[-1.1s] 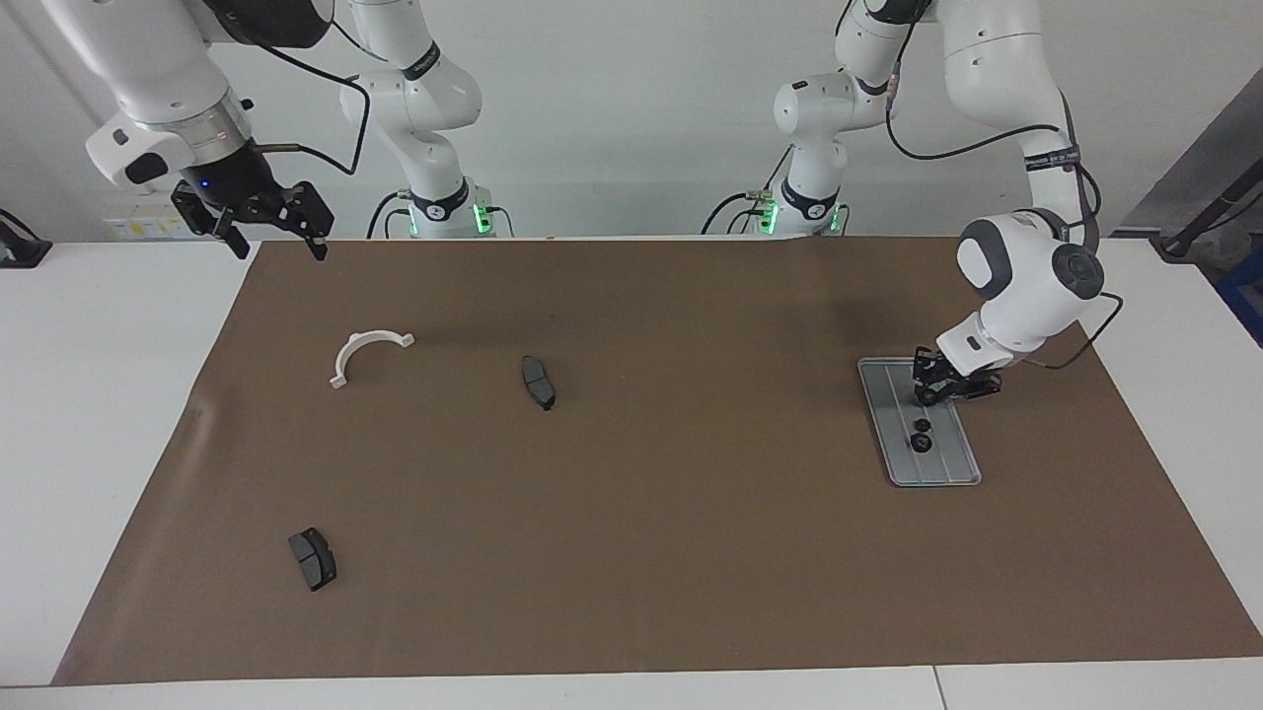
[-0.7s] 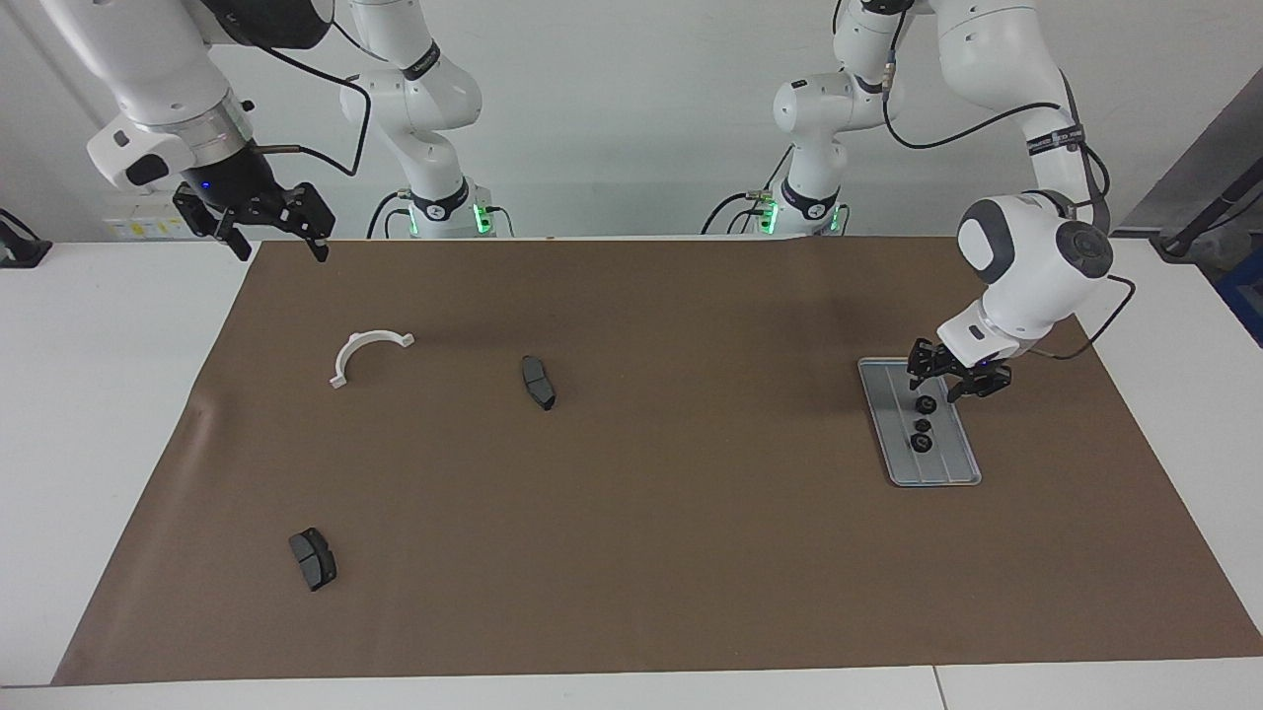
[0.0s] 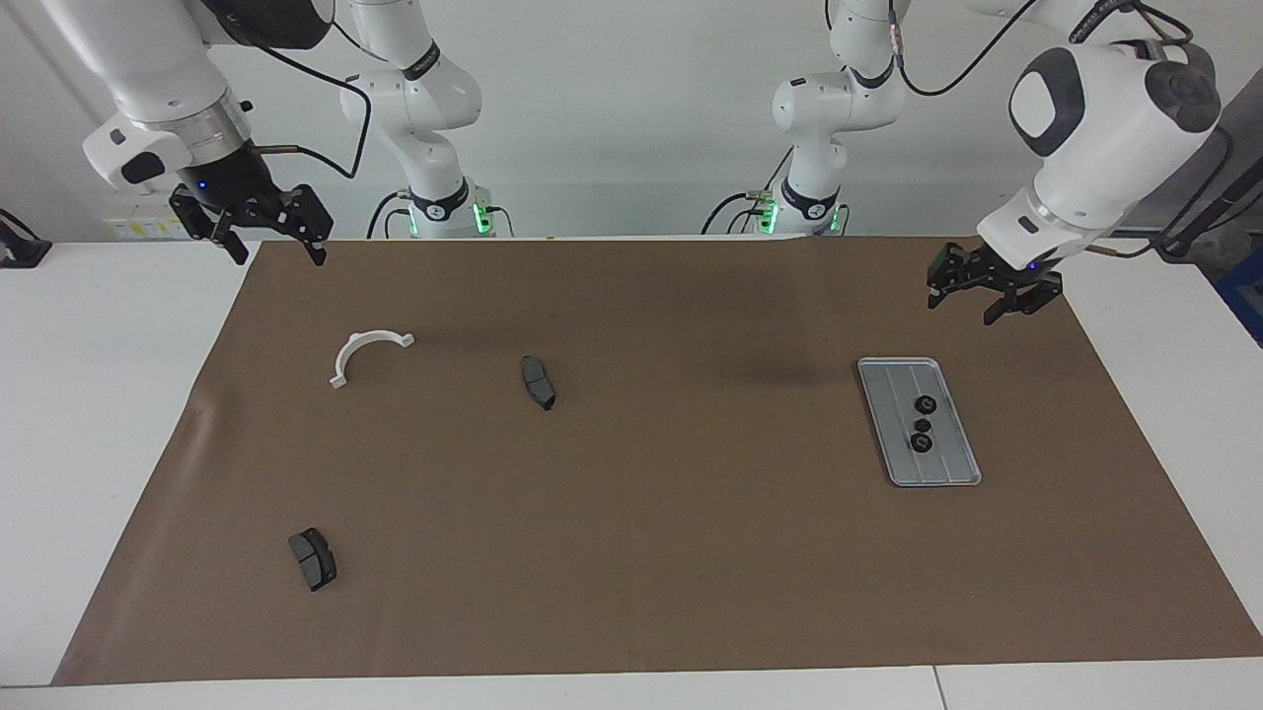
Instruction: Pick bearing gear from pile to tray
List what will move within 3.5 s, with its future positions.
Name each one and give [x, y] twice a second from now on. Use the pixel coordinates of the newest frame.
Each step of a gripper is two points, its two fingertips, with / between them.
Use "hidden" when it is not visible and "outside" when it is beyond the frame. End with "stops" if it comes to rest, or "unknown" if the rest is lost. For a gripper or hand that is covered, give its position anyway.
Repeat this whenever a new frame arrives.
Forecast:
robot's left gripper: [936, 303]/[988, 318] [928, 239]/[1000, 257] [913, 265]/[983, 280] [923, 267]/[993, 277] [934, 275]/[1003, 275] stops

